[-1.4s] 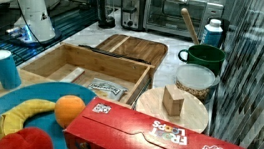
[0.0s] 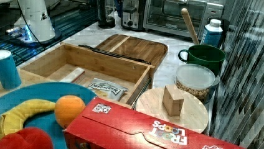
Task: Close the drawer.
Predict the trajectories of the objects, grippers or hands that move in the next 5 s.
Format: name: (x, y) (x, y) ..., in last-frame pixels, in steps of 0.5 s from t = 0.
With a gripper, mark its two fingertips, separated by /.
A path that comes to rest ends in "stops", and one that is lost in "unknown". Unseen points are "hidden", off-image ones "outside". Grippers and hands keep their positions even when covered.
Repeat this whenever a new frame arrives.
wooden drawer with black handle: (89, 77) (89, 77) (89, 77) (89, 77) (86, 79) (82, 82) (79, 86) (67, 97) (50, 113) (41, 121) (39, 122)
robot gripper: (120, 17)/(122, 17) (126, 23)/(128, 24) (129, 33)/(131, 33) (127, 46)/(129, 47) (120, 53)/(122, 53) (111, 57)/(113, 58) (102, 61)/(104, 62) (100, 72)/(103, 73) (89, 84)/(92, 85) (84, 90)/(87, 91) (84, 91)/(88, 91)

